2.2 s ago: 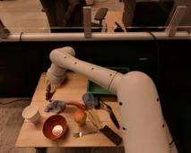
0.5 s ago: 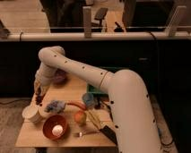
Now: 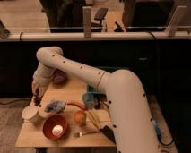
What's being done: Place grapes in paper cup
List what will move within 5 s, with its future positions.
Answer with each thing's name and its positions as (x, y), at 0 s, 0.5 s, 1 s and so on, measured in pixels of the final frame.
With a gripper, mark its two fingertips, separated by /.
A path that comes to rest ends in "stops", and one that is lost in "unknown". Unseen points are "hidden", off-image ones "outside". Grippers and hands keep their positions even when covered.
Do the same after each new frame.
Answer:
bunch of dark red grapes: (38, 99) (37, 100) (36, 97) (33, 96) (28, 98) (25, 103) (25, 106) (26, 108) (26, 109) (26, 109) (30, 108)
robot's right gripper: (35, 94)/(34, 94) (34, 96)/(33, 95) (33, 93)/(32, 92) (29, 92)/(28, 92) (23, 94)/(22, 94) (21, 98)/(19, 98) (21, 102)/(19, 102) (22, 104)/(20, 104) (25, 106)/(19, 104) (32, 108)/(12, 103) (35, 108)/(11, 101)

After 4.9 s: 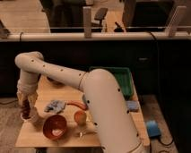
bunch of dark red grapes: (26, 110) (49, 99) stops
white paper cup: (30, 115) (36, 110) stops

